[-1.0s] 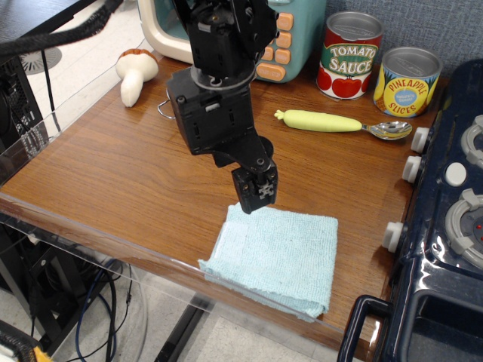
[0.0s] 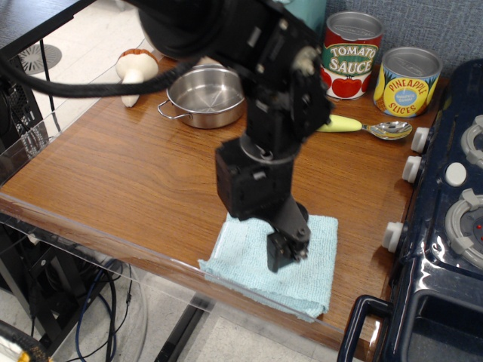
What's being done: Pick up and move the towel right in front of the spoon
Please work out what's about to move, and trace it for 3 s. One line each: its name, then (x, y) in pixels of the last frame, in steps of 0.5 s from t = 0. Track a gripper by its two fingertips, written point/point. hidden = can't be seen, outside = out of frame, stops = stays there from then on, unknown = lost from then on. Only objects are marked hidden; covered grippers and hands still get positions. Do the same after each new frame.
light blue towel: (274, 259) (274, 261) (282, 247) (308, 198) (324, 176) stops
black robot gripper: (240, 220)/(273, 271) (246, 240)/(279, 287) (260, 228)/(291, 269) (286, 183)/(318, 216) (301, 161)/(336, 190) (304, 143)/(340, 171) (302, 112)/(340, 141)

